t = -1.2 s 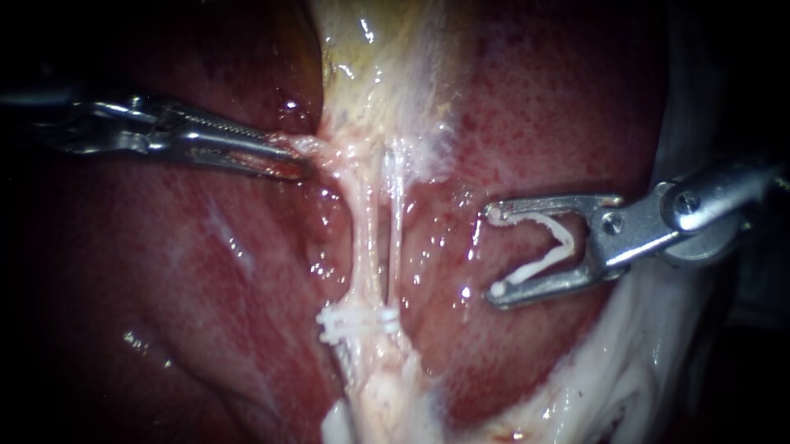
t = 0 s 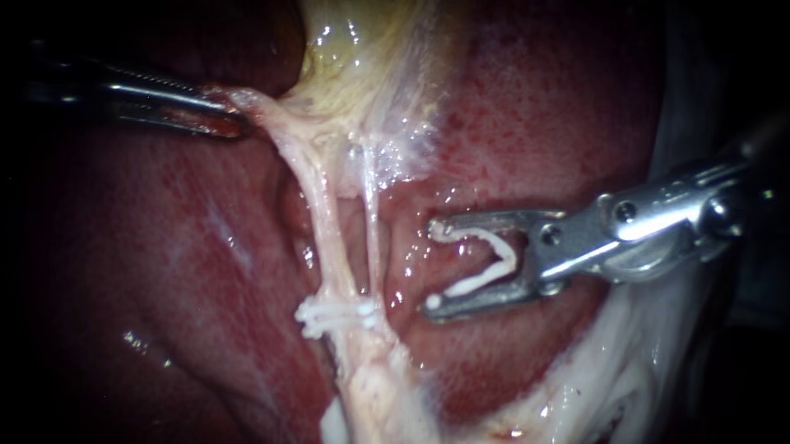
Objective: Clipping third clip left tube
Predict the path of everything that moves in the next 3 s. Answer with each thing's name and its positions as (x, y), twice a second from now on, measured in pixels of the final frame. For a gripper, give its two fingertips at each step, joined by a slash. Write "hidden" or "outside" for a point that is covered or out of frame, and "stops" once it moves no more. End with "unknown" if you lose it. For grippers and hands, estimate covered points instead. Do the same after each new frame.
white surgical clip: (475, 263) (405, 261) (387, 262) (357, 259) (319, 245) (311, 243) (306, 242)
right gripper: (431, 226)/(425, 311) (370, 231)/(355, 301) (354, 233)/(339, 301) (327, 232)/(308, 298) (280, 223)/(266, 280) (267, 230)/(258, 268) (259, 234)/(253, 261)

